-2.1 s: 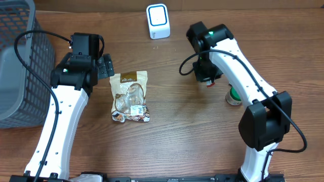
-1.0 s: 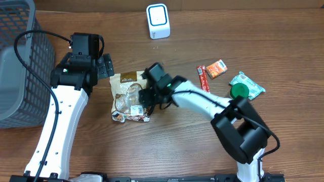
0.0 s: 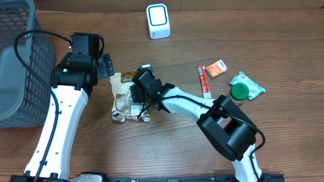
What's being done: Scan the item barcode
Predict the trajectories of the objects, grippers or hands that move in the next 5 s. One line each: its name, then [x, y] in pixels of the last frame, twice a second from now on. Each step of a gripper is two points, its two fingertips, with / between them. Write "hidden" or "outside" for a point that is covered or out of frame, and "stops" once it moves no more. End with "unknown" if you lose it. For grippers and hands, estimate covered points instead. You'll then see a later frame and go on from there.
beige snack pouch with clear window: [130, 97] [149, 93] [148, 94] [148, 94] [147, 97] [145, 99] [143, 102] stops
robot's left gripper: [76, 70]/[105, 64] [76, 70]/[105, 64] [76, 70]/[105, 64] [76, 70]/[105, 64] [76, 70]/[105, 64] [76, 70]/[105, 64] [76, 70]/[105, 64] [76, 70]/[105, 64] [87, 72]/[114, 67] [102, 93]/[115, 90] [112, 106]/[122, 103]
robot's right gripper: [136, 92]/[153, 87] [158, 91]/[178, 92] [154, 74]/[176, 74] [162, 73]/[165, 73] [169, 96]/[175, 96] [162, 106]/[171, 106] [152, 98]/[171, 98] stops

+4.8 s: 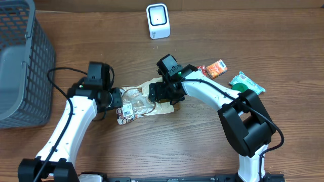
beige snack pouch with clear window: [143, 102] [144, 101] [144, 100] [144, 99] [141, 99] [137, 99] [137, 98] [138, 96] stops
robot's left gripper: [110, 103]/[120, 101] [114, 106]/[123, 104] [116, 107]/[124, 105] [118, 106]/[125, 104] stops
robot's right gripper: [150, 99]/[169, 98] [150, 99]/[169, 98] [150, 99]/[169, 98] [150, 99]/[169, 98] [145, 102]/[164, 102] [141, 104]/[149, 104] [140, 103]/[144, 103] [139, 99]/[151, 101] [137, 94]/[153, 97] [138, 96]/[146, 98] [144, 99]/[148, 100]

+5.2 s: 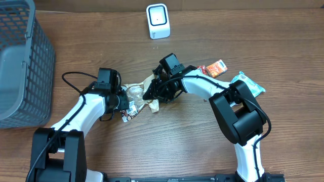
beige snack pouch with clear window: [141, 97] [147, 98] [153, 97] [157, 96] [157, 90] [160, 80] [166, 62] hidden hidden hidden hidden
robot's left gripper: [117, 105]/[127, 103] [114, 103]/[124, 101] [103, 88]/[116, 86] [87, 86]/[113, 81] stops
robot's right gripper: [146, 99]/[149, 100] [152, 100]/[155, 100] [162, 101]/[166, 101] [165, 98]/[169, 98] [165, 93]/[169, 93] [170, 89]/[174, 88] [181, 43]/[186, 41] [175, 11]/[180, 8] outside [161, 4]/[165, 0] [156, 20]/[160, 17]

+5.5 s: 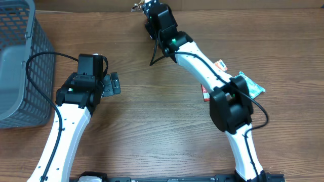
beige snack pouch with clear window: [149, 7] [175, 50] [187, 87] [188, 94] stops
robot's right gripper: [156, 17]/[160, 14] [186, 48]/[191, 46] [180, 79]/[203, 70] [179, 78]/[203, 69] [181, 77]/[205, 69] [181, 77]/[205, 69] [184, 71]/[210, 62] [195, 67]/[225, 57] [231, 86]/[268, 72] [236, 90]/[274, 75] [236, 90]/[274, 76]

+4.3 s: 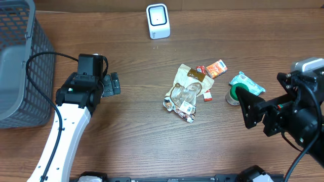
robot's right gripper: [237, 90]/[275, 76] [236, 90]/[274, 76] [239, 92]/[278, 78] [251, 104]/[291, 88] [264, 106]/[305, 92] [238, 97]/[275, 83] [226, 108]/[258, 95] [213, 109]/[240, 96] [210, 112]/[235, 100] [214, 110]/[239, 100] [221, 106]/[248, 99]

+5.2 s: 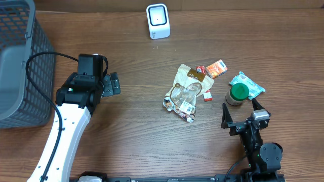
robot's left gripper: [86, 87]/[113, 82] [86, 87]/[113, 82] [86, 87]/[113, 82] [86, 87]/[113, 82] [80, 84]/[109, 78] [63, 93]/[95, 85] [65, 105]/[95, 99] [70, 99]/[100, 98] [84, 108]/[110, 105] [82, 107]/[109, 106] [81, 107]/[109, 106]

